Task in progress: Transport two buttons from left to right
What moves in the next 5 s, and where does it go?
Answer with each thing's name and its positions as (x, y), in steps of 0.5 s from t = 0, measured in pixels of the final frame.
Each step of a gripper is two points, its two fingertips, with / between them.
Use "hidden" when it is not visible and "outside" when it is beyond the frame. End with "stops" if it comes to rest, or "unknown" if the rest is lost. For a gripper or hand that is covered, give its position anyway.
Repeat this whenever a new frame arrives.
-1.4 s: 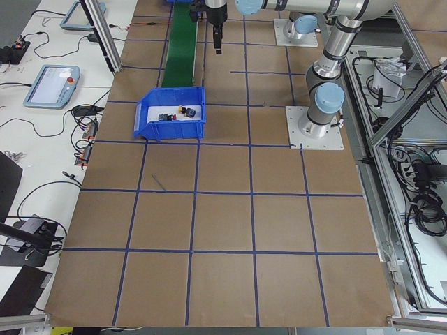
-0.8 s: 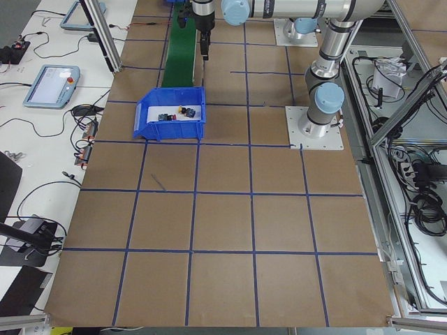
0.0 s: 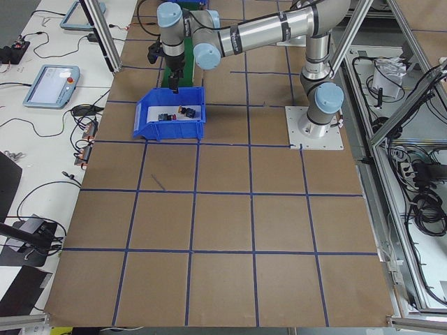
red-capped push button: (167, 117) (167, 117) (167, 117) (167, 117) (167, 117) (167, 117) (167, 108) (169, 93) (178, 66) (179, 62) (181, 64)
robot's left gripper: (177, 92)/(182, 78) (166, 110)/(171, 96) (166, 116)/(171, 102) (166, 120)/(171, 105) (167, 123)/(171, 109) (167, 124)/(170, 113) (166, 118)/(168, 112) (169, 97)/(171, 90) (178, 70)/(179, 63) (179, 65)/(179, 59) (181, 67)/(182, 61)

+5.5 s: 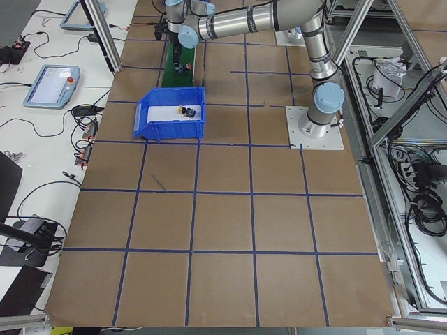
red-capped push button: (183, 68) (183, 66) (183, 64) hidden hidden hidden hidden hidden hidden hidden (184, 50)
robot's left gripper: (177, 67)/(179, 55) (168, 79)/(171, 66) (169, 98)/(175, 85) (176, 110)/(184, 97) (181, 112)/(186, 102) (185, 114)/(189, 104) stops
robot's right gripper: outside outside outside outside outside outside outside outside (203, 7)/outside (191, 17)/(193, 8) (181, 29)/(184, 19)

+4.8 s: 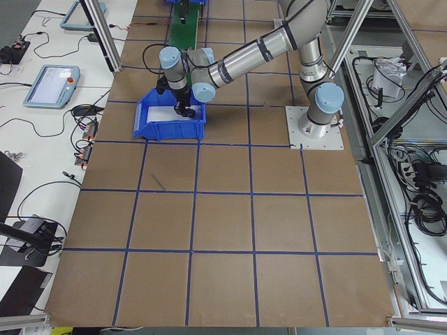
yellow-capped push button: (186, 112) (186, 112) (186, 112) (185, 110) (183, 106) (185, 90) (184, 81) (180, 79) (176, 76) stops
robot's left gripper: (185, 116)/(189, 107) (185, 116)/(189, 107) (186, 116)/(189, 109) (185, 114)/(188, 109) (184, 109)/(186, 103) (186, 94)/(189, 89) (189, 70)/(191, 65) (182, 73)/(183, 68) (177, 79)/(179, 74) (176, 81)/(178, 73) (182, 70)/(185, 57)
robot's right gripper: (184, 24)/(187, 14) (179, 36)/(181, 26) (179, 43)/(182, 33) (179, 46)/(181, 36) (179, 50)/(181, 40) (180, 50)/(182, 41) (182, 48)/(183, 44) (182, 45)/(183, 40) (181, 26)/(181, 22) (180, 4)/outside outside

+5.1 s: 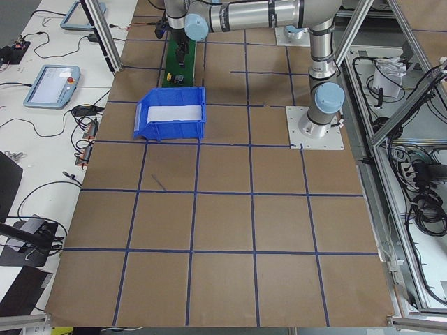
yellow-capped push button: (175, 78) (175, 76) (175, 75) (176, 73) (176, 71) (176, 70) (176, 68) (176, 66) (177, 65) stops
robot's left gripper: (183, 67)/(187, 54) (196, 61)/(198, 47) (205, 63)/(206, 48) (215, 63)/(215, 48) (213, 63)/(213, 49) (209, 63)/(209, 48) stops

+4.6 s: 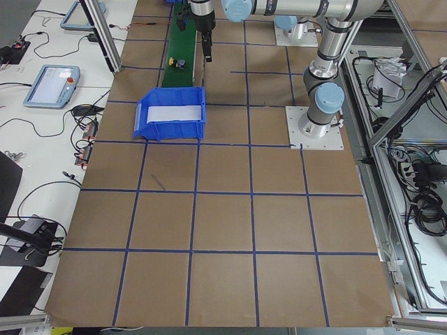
yellow-capped push button: (177, 63) (177, 61) (177, 60) (178, 58) (178, 56) (178, 54) (178, 53) (179, 51) (179, 50) stops
robot's right gripper: outside outside outside outside (185, 3)/outside (187, 20)/(190, 13) (189, 30)/(192, 23) (187, 35)/(191, 27) (184, 41)/(189, 33) (181, 45)/(186, 36) (181, 47)/(185, 39)

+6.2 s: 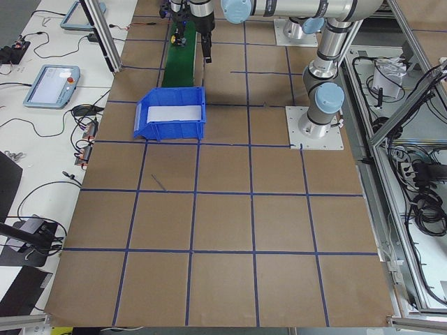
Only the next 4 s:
yellow-capped push button: (179, 40) (180, 22) (181, 9) hidden hidden hidden hidden hidden hidden
robot's right gripper: (180, 43)/(182, 39) (181, 27)/(182, 22) (186, 3)/outside outside outside outside outside outside outside

